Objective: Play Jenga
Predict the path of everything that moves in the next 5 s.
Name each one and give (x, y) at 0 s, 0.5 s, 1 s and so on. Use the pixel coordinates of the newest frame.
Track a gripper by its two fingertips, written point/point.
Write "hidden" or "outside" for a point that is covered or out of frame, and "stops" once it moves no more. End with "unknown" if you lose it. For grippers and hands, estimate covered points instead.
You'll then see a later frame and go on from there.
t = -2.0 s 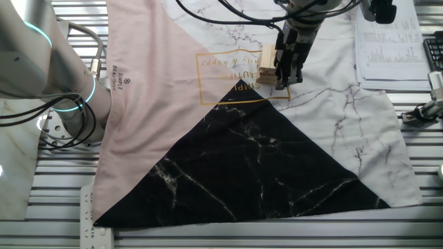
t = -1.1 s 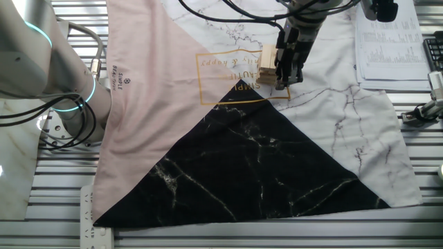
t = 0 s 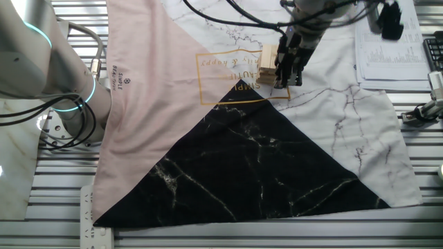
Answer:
gripper: (278, 86)/(278, 86) (278, 85)/(278, 85) (279, 86)/(279, 86) (286, 84)/(286, 84) (295, 75)/(295, 75) (292, 60)/(292, 60) (289, 49)/(289, 49) (290, 50)/(290, 50) (301, 58)/(301, 58) (302, 82)/(302, 82) (302, 80)/(302, 80)

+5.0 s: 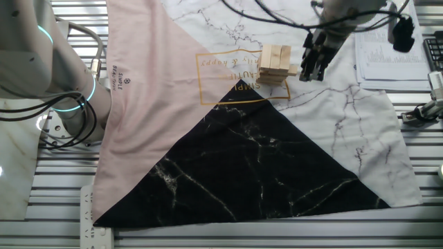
gripper: (304, 77)/(304, 77) (308, 73)/(308, 73) (310, 73)/(310, 73) (310, 73)/(310, 73) (308, 73)/(308, 73) (309, 73)/(309, 73) (310, 73)/(310, 73) (315, 66)/(315, 66) (313, 57)/(313, 57) (305, 55)/(305, 55) (304, 56)/(304, 56)

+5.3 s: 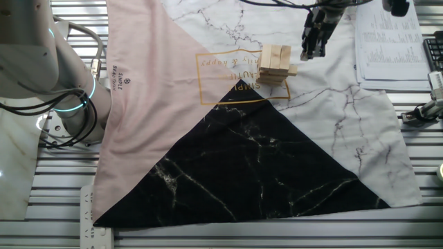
gripper: (303, 59)/(303, 59) (301, 62)/(301, 62) (301, 63)/(301, 63) (301, 63)/(301, 63) (301, 64)/(301, 64) (302, 63)/(302, 63) (301, 63)/(301, 63) (300, 63)/(300, 63) (302, 65)/(302, 65) (300, 66)/(300, 66) (298, 67)/(298, 67)

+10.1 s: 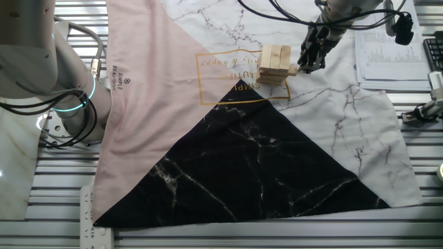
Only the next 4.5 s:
gripper: (300, 65)/(300, 71) (301, 65)/(301, 71) (300, 63)/(300, 74) (298, 64)/(297, 76) stops

